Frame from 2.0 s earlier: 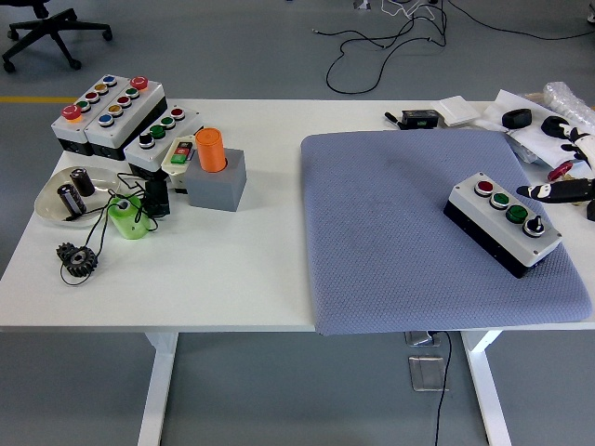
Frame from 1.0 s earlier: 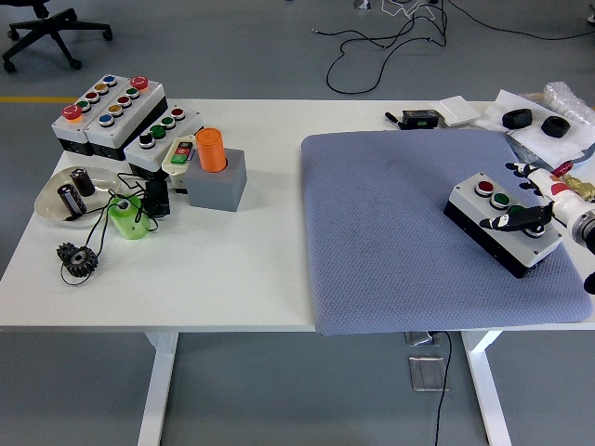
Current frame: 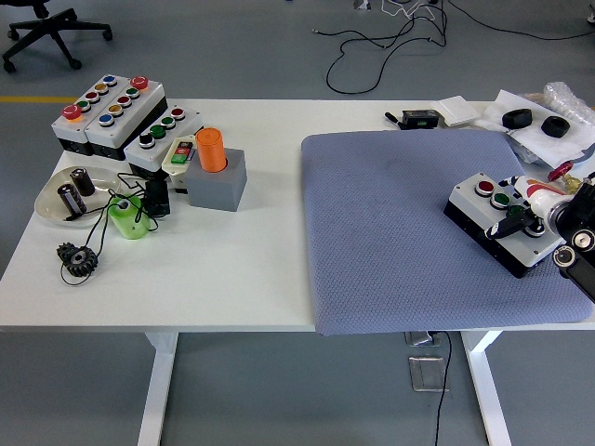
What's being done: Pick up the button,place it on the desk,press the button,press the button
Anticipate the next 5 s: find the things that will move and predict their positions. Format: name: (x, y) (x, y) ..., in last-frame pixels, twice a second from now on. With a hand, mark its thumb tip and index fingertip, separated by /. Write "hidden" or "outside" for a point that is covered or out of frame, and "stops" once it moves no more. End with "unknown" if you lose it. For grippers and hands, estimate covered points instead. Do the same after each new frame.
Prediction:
white and black four-button control box: (503, 224) (505, 226) (508, 229) (511, 229) (483, 223) (450, 218) (434, 236) (435, 239) stops
white and black robot hand: (487, 235)/(500, 183) (488, 237)/(508, 189) (492, 241)/(512, 193) (496, 242)/(517, 192) (475, 240)/(489, 185) (445, 244)/(441, 182) (441, 260)/(412, 205) (439, 263)/(412, 209) (446, 267)/(413, 213) (452, 258)/(403, 196) (440, 234)/(401, 174)

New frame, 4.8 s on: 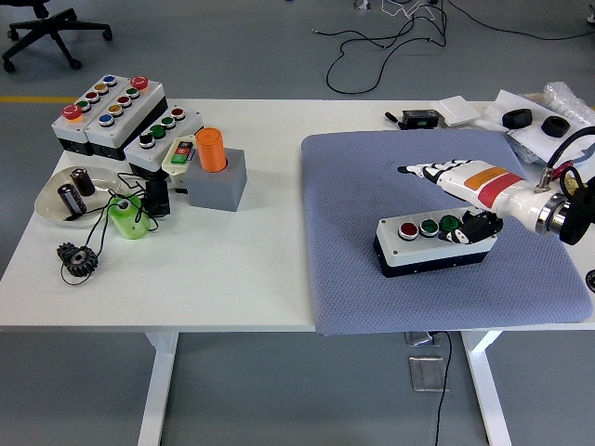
white and black robot hand: (442, 236)/(400, 169) (439, 230)/(403, 180) (435, 238)/(407, 206) (434, 242)/(411, 225) (442, 236)/(417, 221) (452, 234)/(428, 219) (454, 239)/(430, 224) (458, 217)/(435, 199) (475, 172)/(460, 149) (511, 127)/(524, 95) (512, 133)/(525, 104)

